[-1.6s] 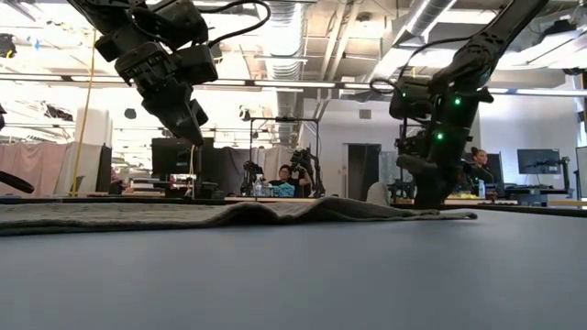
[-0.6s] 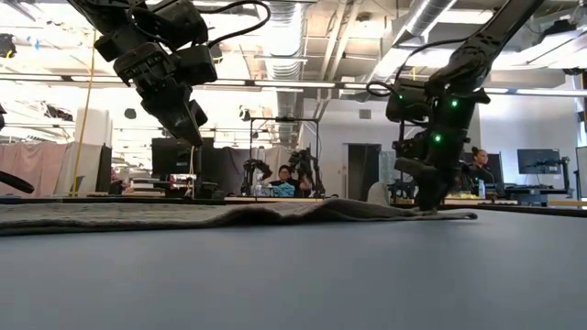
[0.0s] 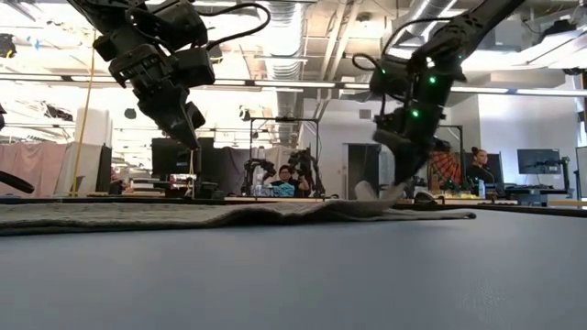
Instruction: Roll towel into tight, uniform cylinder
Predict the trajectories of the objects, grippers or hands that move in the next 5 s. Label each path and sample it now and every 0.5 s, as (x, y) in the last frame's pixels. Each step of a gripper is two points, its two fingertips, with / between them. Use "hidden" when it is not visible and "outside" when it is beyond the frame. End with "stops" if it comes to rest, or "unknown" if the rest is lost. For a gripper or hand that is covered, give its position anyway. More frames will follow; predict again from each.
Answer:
grey-brown towel: (225, 214) (226, 210) (227, 206) (223, 209) (225, 209) (225, 214) (226, 214) (243, 203) (228, 201) (226, 211) (227, 212)
left gripper: (194, 151)/(199, 148) (181, 164)/(186, 160) (168, 177)/(173, 173) (169, 180)/(174, 176) (169, 180)/(174, 176) (169, 180)/(174, 176) (148, 191)/(154, 187) (124, 215)/(131, 212) (130, 209)/(137, 206) (134, 206)/(142, 203) (133, 206)/(141, 203)
right gripper: (393, 186)/(397, 187) (391, 176)/(395, 177) (389, 166)/(393, 167) (377, 160)/(382, 162) (425, 195)/(430, 195) (442, 198)/(448, 198) (431, 193)/(437, 193) (377, 145)/(382, 147) (374, 152)/(379, 154) (409, 185)/(414, 185) (427, 195)/(433, 195)

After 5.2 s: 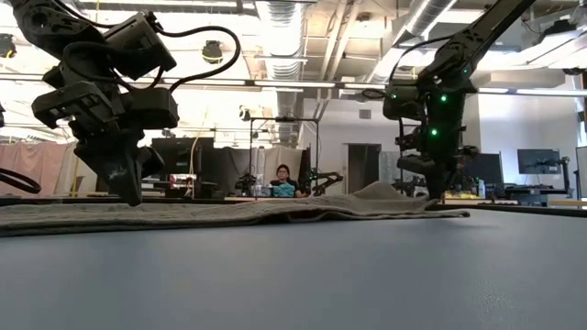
grey-brown towel: (227, 213) (227, 214) (229, 214) (234, 214) (236, 214) (244, 213) (256, 212) (270, 211) (288, 212) (297, 214) (297, 214)
left gripper: (132, 206)/(140, 204) (131, 206)/(139, 204) (124, 207)/(132, 204) (136, 184)/(142, 180) (158, 204)/(165, 201) (172, 211)/(179, 208) (179, 207)/(186, 204) (182, 206)/(190, 203) (166, 214)/(175, 211) (112, 213)/(123, 211) (122, 204)/(130, 201)
right gripper: (431, 200)/(437, 200) (445, 205)/(451, 205) (458, 211)/(465, 211) (450, 193)/(462, 191) (405, 190)/(421, 191) (385, 186)/(404, 189) (382, 179)/(404, 185) (385, 178)/(408, 185) (405, 198)/(430, 200) (395, 198)/(415, 198) (406, 205)/(427, 205)

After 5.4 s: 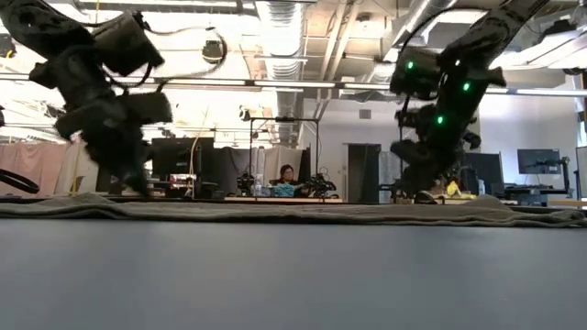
grey-brown towel: (295, 214) (295, 214) (295, 214) (284, 212) (284, 212) (289, 212) (293, 213) (294, 213) (297, 213) (301, 215) (308, 218)
left gripper: (145, 197)/(151, 193) (193, 168)/(199, 164) (244, 208)/(253, 204) (245, 200)/(251, 196) (247, 180)/(252, 176) (236, 171)/(242, 167) (225, 162)/(231, 158) (210, 185)/(216, 182) (192, 214)/(200, 210) (174, 217)/(185, 215) (167, 211)/(177, 208)
right gripper: (402, 196)/(418, 195) (442, 205)/(456, 203) (453, 207)/(460, 205) (445, 189)/(451, 189) (437, 192)/(444, 192) (447, 192)/(455, 193) (457, 192)/(465, 193) (454, 198)/(461, 199) (463, 209)/(470, 210) (476, 204)/(485, 205) (498, 198)/(511, 199)

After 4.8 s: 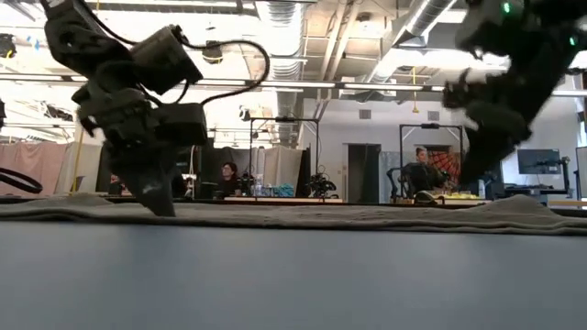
grey-brown towel: (303, 215) (316, 223) (328, 223) (356, 225) (376, 229) (384, 232) (392, 234) (398, 237) (402, 240) (406, 243) (409, 246)
left gripper: (164, 219)/(175, 216) (172, 199)/(180, 194) (191, 212)/(201, 209) (223, 212)/(232, 209) (246, 204)/(253, 200) (236, 200)/(243, 197) (225, 197)/(233, 194) (236, 203)/(244, 199) (276, 223)/(287, 218) (299, 228)/(310, 222) (248, 174)/(255, 169)
right gripper: (459, 183)/(468, 183) (558, 220)/(576, 222) (515, 176)/(543, 175) (570, 223)/(585, 225) outside outside outside (411, 206)/(422, 210) (460, 206)/(477, 207) (487, 196)/(505, 197) (422, 147)/(430, 153)

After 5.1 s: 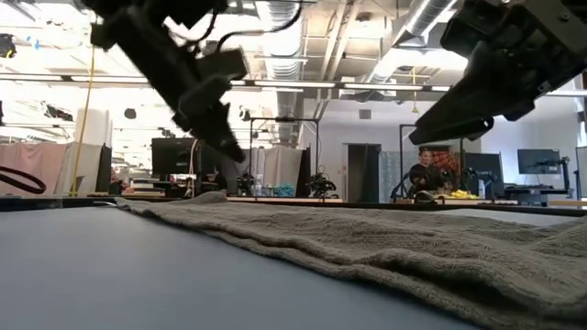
grey-brown towel: (410, 247) (410, 247) (412, 251) (412, 258) (409, 258) (409, 258) (409, 258) (414, 258) (421, 258) stops
left gripper: (238, 163)/(244, 159) (223, 199)/(230, 196) (251, 208)/(260, 204) (296, 180)/(305, 176) (319, 118)/(326, 111) (347, 71)/(356, 55) (398, 104)/(410, 86) (405, 102)/(417, 86) (402, 91)/(412, 79) (351, 193)/(365, 188) (332, 221)/(347, 217)
right gripper: (409, 137)/(415, 145) (411, 167)/(418, 175) (423, 213)/(434, 218) (420, 179)/(431, 185) (403, 109)/(410, 116) outside outside outside outside outside (382, 175)/(388, 182)

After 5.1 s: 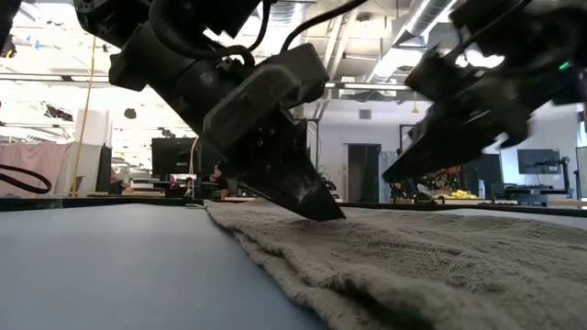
grey-brown towel: (422, 258) (418, 258) (422, 258) (433, 251) (435, 251) (435, 251) (429, 254) (422, 251) stops
left gripper: (330, 221)/(346, 217) (296, 200)/(305, 195) (254, 214)/(263, 211) (293, 214)/(303, 208) (230, 195)/(237, 192) (232, 210)/(240, 207) (225, 210)/(233, 207) (194, 206)/(202, 204) (223, 129)/(228, 114) (271, 67)/(277, 48) (316, 42)/(328, 29)
right gripper: (382, 175)/(388, 182) (355, 215)/(366, 220) (346, 161)/(350, 168) (360, 211)/(370, 215) (345, 154)/(349, 159) (324, 198)/(330, 201) (328, 187)/(334, 190) (415, 143)/(422, 147) outside outside outside

